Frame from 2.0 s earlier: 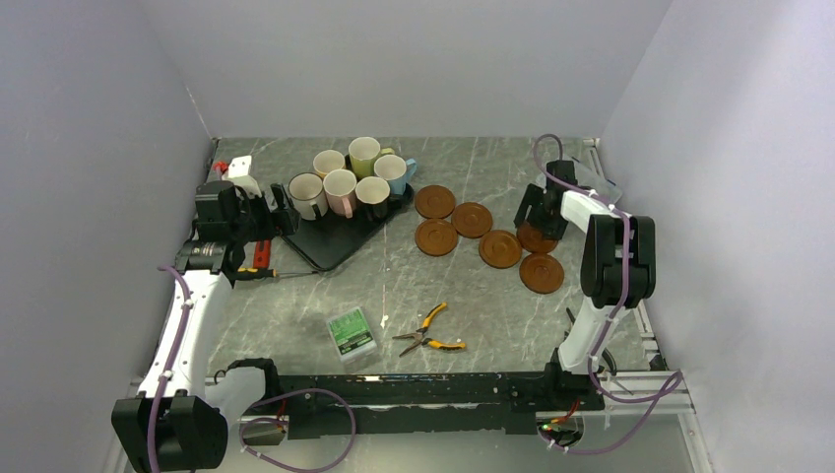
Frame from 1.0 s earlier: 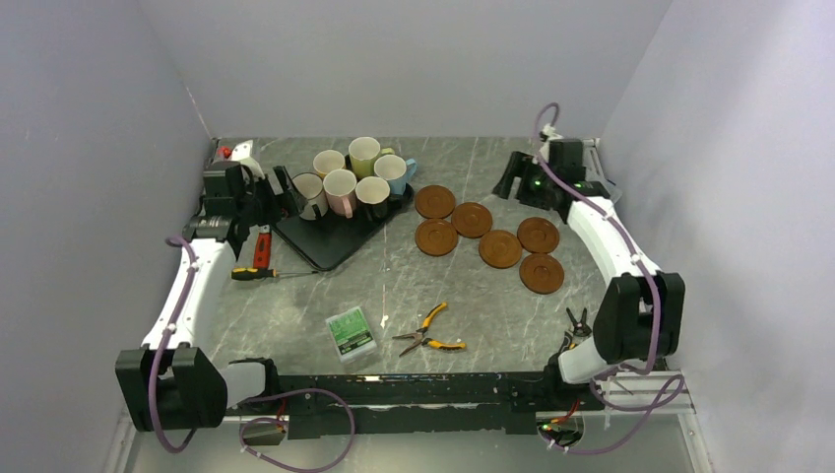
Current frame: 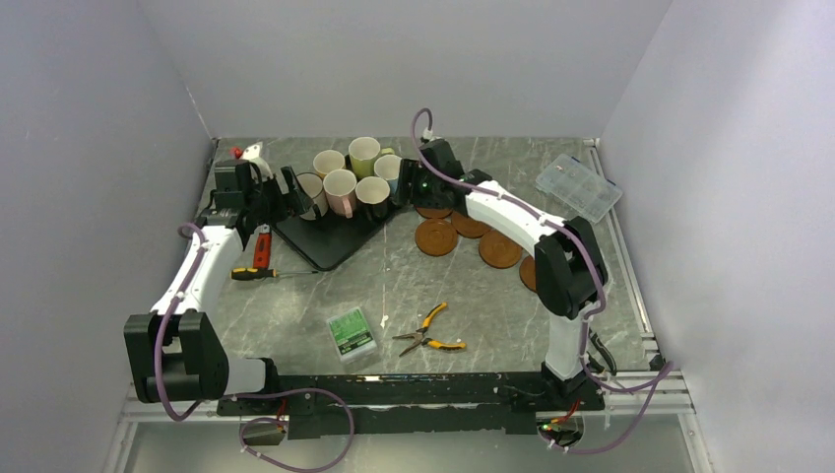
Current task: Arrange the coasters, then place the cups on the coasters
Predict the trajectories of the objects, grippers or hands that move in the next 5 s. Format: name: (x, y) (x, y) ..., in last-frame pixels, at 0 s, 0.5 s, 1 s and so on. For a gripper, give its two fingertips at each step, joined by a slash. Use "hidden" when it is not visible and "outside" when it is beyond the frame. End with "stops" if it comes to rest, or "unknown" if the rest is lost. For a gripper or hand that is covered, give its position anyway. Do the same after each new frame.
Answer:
black mug: (373, 197) (373, 197) (373, 197) (373, 198) (374, 199) (377, 203) (375, 206) (401, 197) (418, 190) (429, 186) (440, 182)
robot's right gripper: (394, 200)/(417, 203) (378, 195)/(397, 204) (377, 198)/(393, 205) (382, 199)/(395, 204) (383, 200)/(389, 203) (389, 206)/(390, 206) (390, 208)/(390, 208) (414, 190)/(415, 190) (476, 171)/(476, 171) (460, 169)/(461, 169) (456, 174)/(456, 174)

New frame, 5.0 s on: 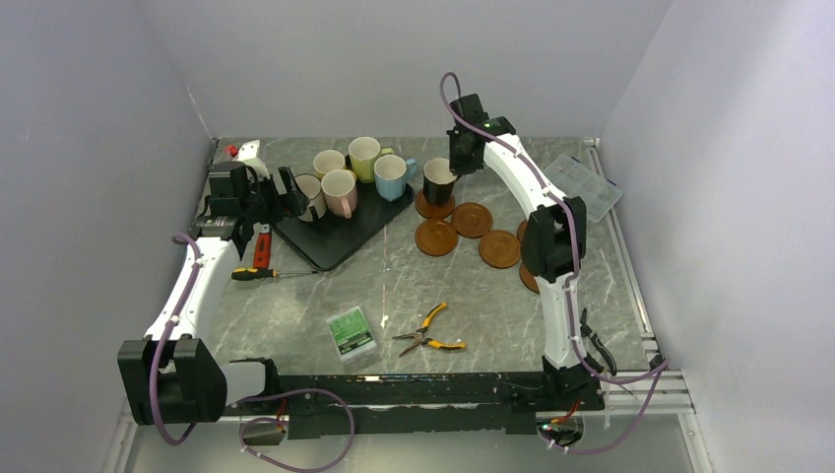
robot's left gripper: (276, 206)/(308, 199) (276, 206)/(308, 199) (277, 206)/(309, 199) (277, 206)/(309, 199) (278, 206)/(310, 199) (303, 192)/(334, 189) (351, 172)/(380, 171) (367, 166)/(386, 164) (373, 164)/(385, 163) (378, 167)/(384, 166) (375, 172)/(375, 172)
robot's right gripper: (456, 174)/(456, 174) (454, 178)/(454, 178) (453, 178)/(454, 178) (452, 178)/(455, 178) (443, 172)/(458, 173) (461, 163)/(481, 164) (496, 177)/(516, 182) (489, 181)/(508, 186) (485, 183)/(502, 188) stops

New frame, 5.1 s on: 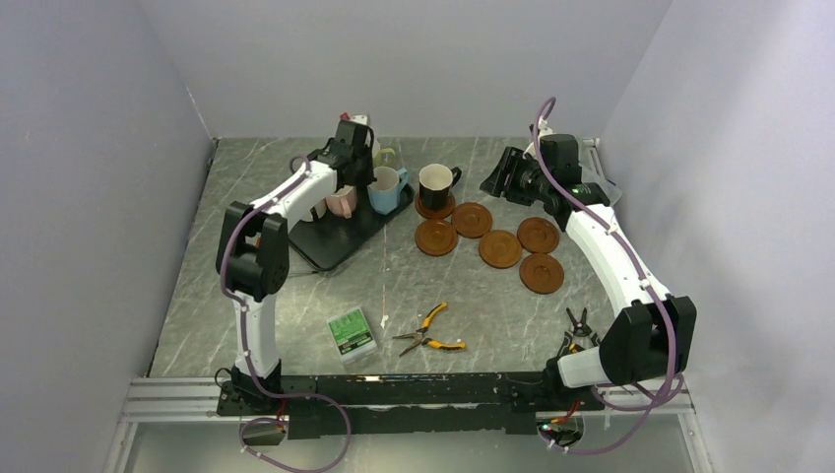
light blue mug: (386, 189) (385, 186) (398, 219) (399, 237) (409, 239) (463, 220) (501, 214) (493, 205) (480, 201) stops
robot's left gripper: (370, 179)/(370, 179) (366, 176)/(366, 176) (378, 210)/(378, 210) (379, 229)/(379, 229) (370, 239)/(390, 236) (353, 236)/(387, 239) (306, 215)/(342, 218) (284, 217)/(321, 218) stops
robot's right gripper: (482, 186)/(499, 190) (461, 192)/(480, 196) (412, 208)/(433, 210) (407, 236)/(418, 236) (418, 240)/(419, 240) (475, 222)/(476, 222) (522, 213)/(523, 213) (510, 205)/(511, 206) (494, 201)/(495, 201) stops

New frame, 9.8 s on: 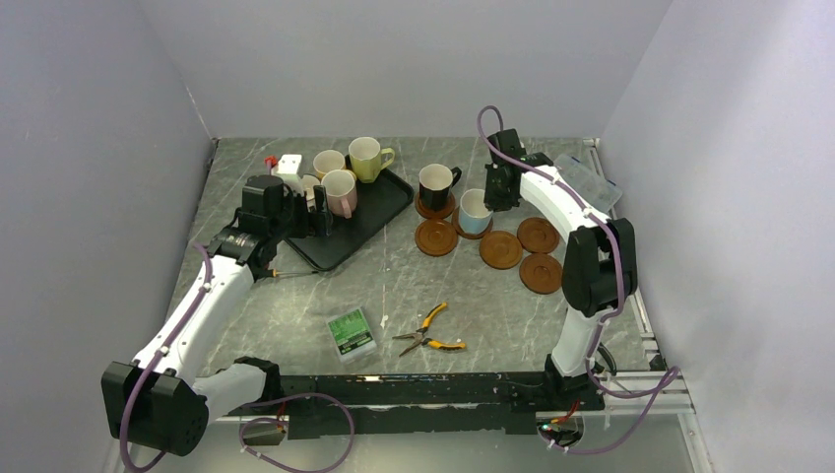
robot's left gripper: (296, 215)/(331, 217) (296, 215)/(332, 217) (296, 214)/(331, 216) (296, 214)/(331, 216) (295, 214)/(331, 216) (295, 214)/(331, 216) (295, 214)/(331, 216) (295, 214)/(331, 216) (314, 187)/(347, 189) (341, 149)/(369, 153) (353, 143)/(373, 151)
robot's right gripper: (491, 208)/(493, 209) (493, 206)/(495, 207) (493, 200)/(495, 201) (493, 203)/(496, 204) (494, 204)/(496, 204) (493, 205)/(495, 205) (492, 204)/(495, 205) (486, 199)/(499, 202) (494, 168)/(517, 173) (491, 187)/(513, 191) (481, 186)/(500, 189)

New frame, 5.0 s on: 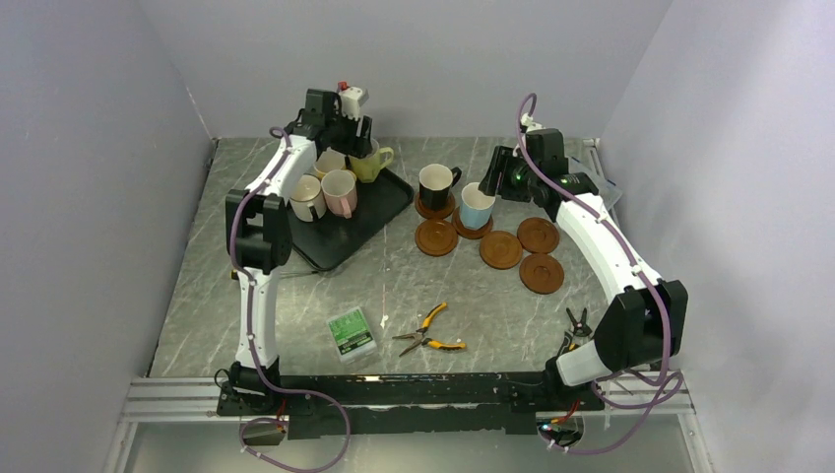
yellow-green mug: (368, 159) (367, 159) (368, 161) (372, 165) (373, 167) (371, 167) (372, 167) (371, 150) (374, 182) (381, 220) (383, 234)
robot's left gripper: (353, 143)/(372, 151) (348, 141)/(367, 151) (356, 146)/(362, 149) (359, 153)/(363, 154) (360, 150)/(368, 153) (356, 145)/(366, 150) (364, 151)/(364, 151) (360, 139)/(360, 139) (347, 159)/(347, 159) (365, 221)/(366, 221) (363, 224)/(363, 224)
robot's right gripper: (481, 186)/(500, 190) (478, 188)/(497, 192) (479, 189)/(495, 192) (479, 192)/(495, 194) (479, 194)/(494, 197) (479, 194)/(494, 197) (480, 195)/(494, 197) (484, 191)/(501, 193) (455, 199)/(483, 201) (397, 222)/(421, 222) (394, 228)/(406, 228)

